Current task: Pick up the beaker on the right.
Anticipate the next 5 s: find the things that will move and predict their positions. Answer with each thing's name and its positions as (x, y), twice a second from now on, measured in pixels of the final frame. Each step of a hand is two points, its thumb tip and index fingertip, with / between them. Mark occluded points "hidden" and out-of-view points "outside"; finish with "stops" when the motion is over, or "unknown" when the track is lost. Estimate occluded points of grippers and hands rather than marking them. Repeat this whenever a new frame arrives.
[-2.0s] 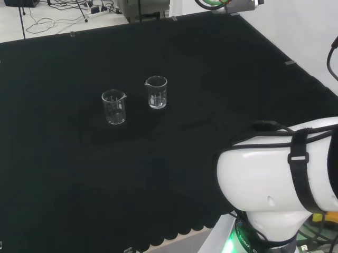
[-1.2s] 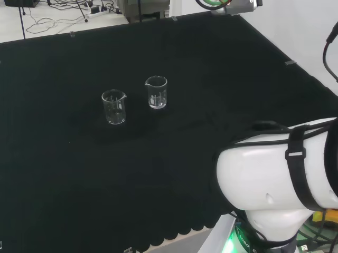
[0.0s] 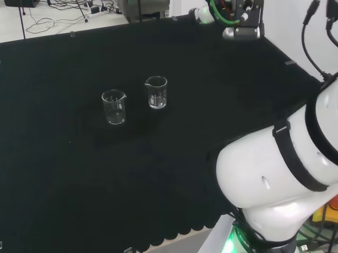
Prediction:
white and black robot hand: (192, 13)/(199, 1) (187, 36)/(192, 13) (183, 51)/(187, 28) (179, 65)/(181, 43) (173, 76)/(174, 54) (170, 81)/(170, 59) (168, 87)/(168, 65) (166, 88)/(165, 67) (163, 91)/(163, 69) (160, 93)/(161, 71) (157, 95)/(159, 72)

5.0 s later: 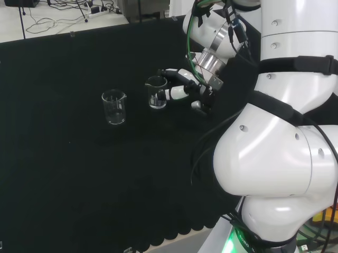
clear glass beaker: (157, 92) (157, 92) (156, 92) (156, 92) (156, 92) (156, 92) (156, 92) (155, 92) (155, 91) (155, 90) (157, 79)
white and black robot hand: (157, 95)/(159, 72) (154, 96)/(157, 72) (154, 94)/(156, 70) (153, 95)/(152, 72) (153, 96)/(151, 73) (152, 96)/(151, 74) (151, 96)/(151, 74) (150, 96)/(149, 76) (149, 94)/(147, 77) (147, 91)/(145, 77) (149, 81)/(148, 66)

